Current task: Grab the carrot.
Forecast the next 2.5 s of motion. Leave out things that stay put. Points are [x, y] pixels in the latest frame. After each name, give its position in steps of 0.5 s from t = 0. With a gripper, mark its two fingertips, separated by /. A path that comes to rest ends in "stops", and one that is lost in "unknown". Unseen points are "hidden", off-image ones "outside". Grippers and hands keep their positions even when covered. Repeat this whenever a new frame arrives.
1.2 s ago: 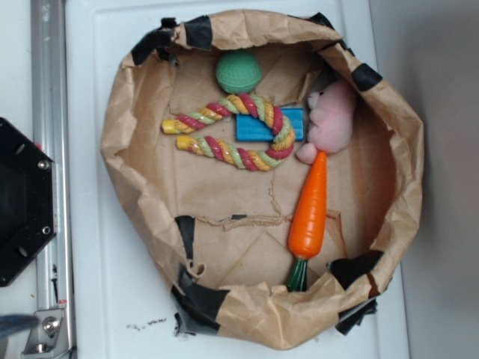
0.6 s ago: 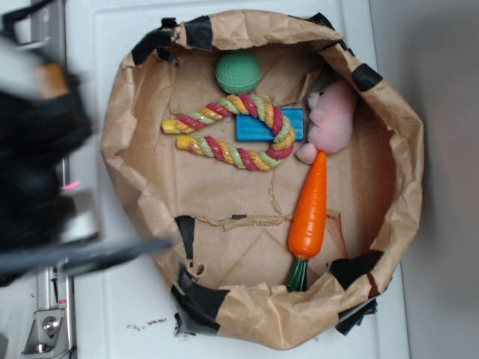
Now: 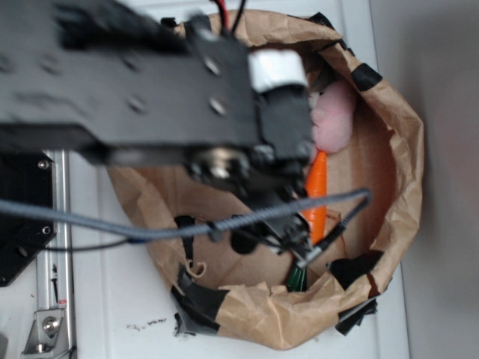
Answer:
orange toy carrot with green stem: [308, 221] [308, 221] [310, 217] [290, 220] [283, 184] [283, 147]
black robot gripper: [288, 221]/[221, 146] [328, 233]/[275, 176] [328, 234]/[290, 203] [301, 237]/[273, 210] [294, 205]/[274, 166] [295, 171]/[281, 123]

